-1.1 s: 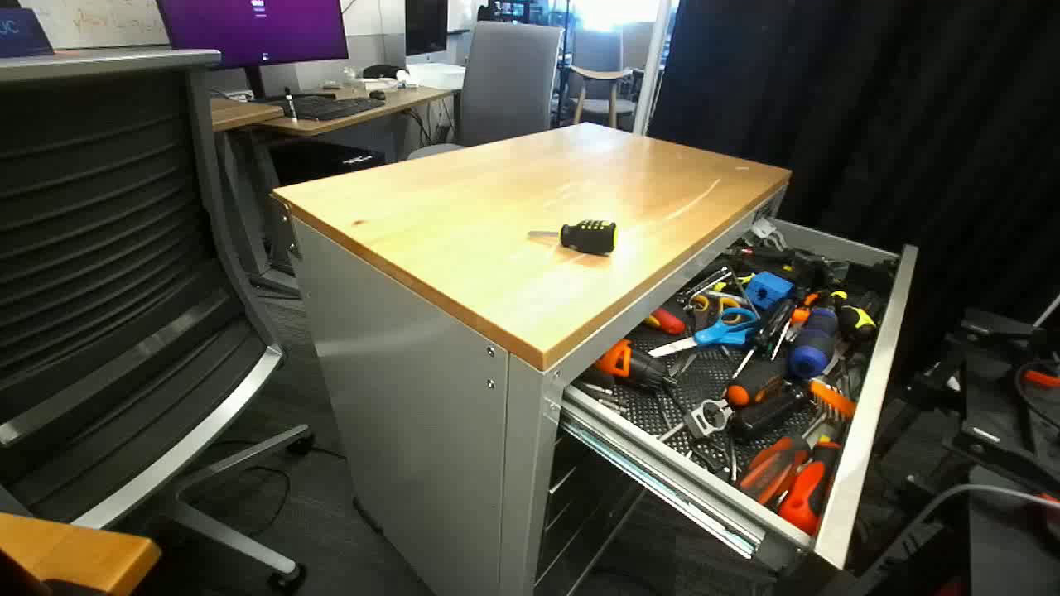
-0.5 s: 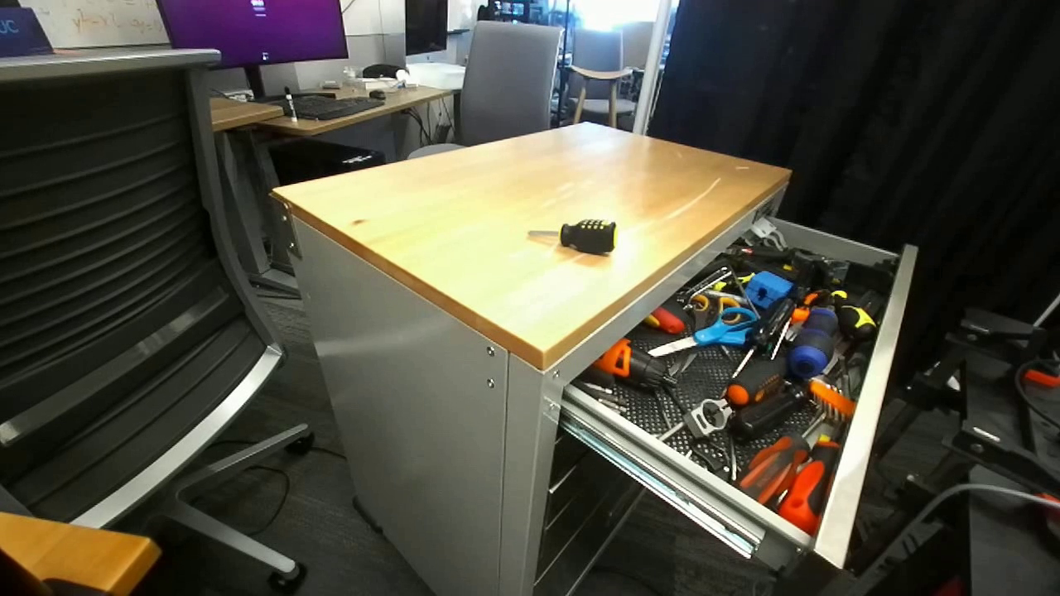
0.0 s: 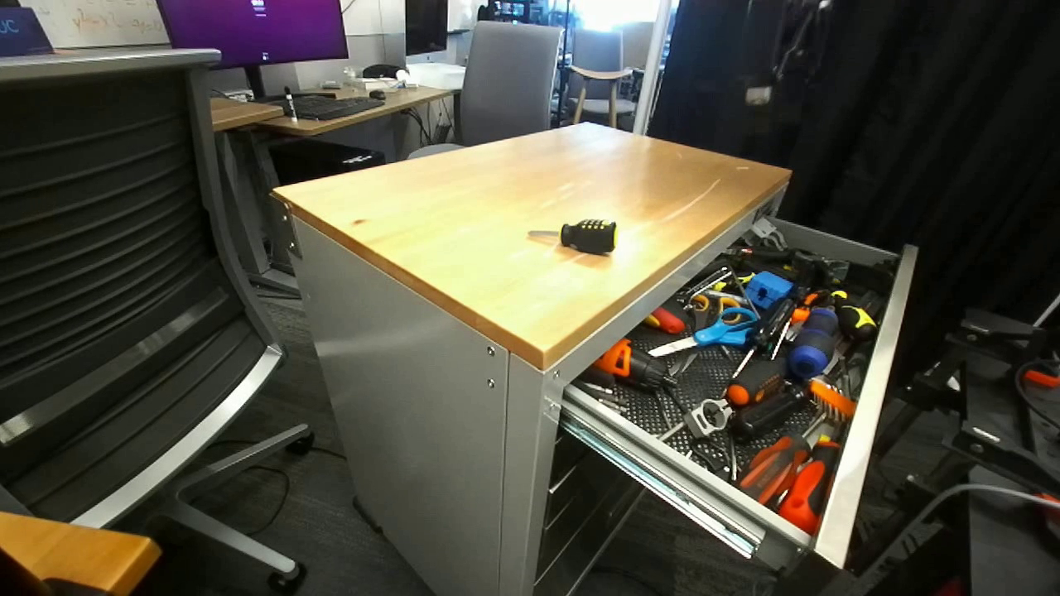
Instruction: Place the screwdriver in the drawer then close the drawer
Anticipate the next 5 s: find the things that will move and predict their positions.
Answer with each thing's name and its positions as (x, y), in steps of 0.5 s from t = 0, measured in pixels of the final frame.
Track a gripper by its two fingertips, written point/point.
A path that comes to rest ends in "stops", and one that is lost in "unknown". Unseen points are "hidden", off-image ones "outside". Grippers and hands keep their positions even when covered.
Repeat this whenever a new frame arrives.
stubby black and yellow screwdriver: (583, 237) (583, 237) (583, 237) (584, 235) (642, 237) (726, 270) (723, 348) (719, 354) (709, 350) (681, 338) hidden
metal tool drawer: (749, 374) (749, 374) (749, 374) (749, 374) (749, 374) (749, 374) (749, 374) (749, 374) (737, 370) (689, 353) (621, 326)
black robot gripper: (735, 113)/(757, 103) (630, 234)/(658, 211) (591, 250)/(612, 226) (582, 253)/(594, 236) (641, 257)/(649, 242) (736, 271)/(742, 252) (789, 291)/(792, 262) (908, 364)/(896, 330) (906, 403)/(896, 378) (828, 381)/(824, 361) (732, 339)/(740, 323)

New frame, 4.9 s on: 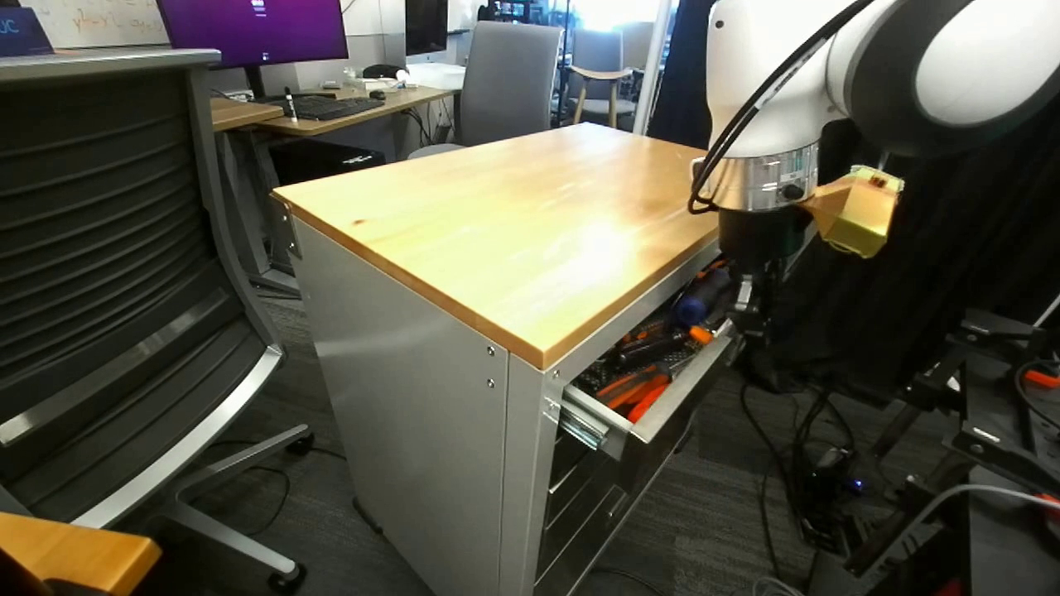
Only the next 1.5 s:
metal tool drawer: (633, 331) (589, 311) (580, 306) (580, 306)
black robot gripper: (747, 346)/(754, 329) (691, 321)/(702, 306) (687, 303)/(699, 290) (729, 235)/(744, 220)

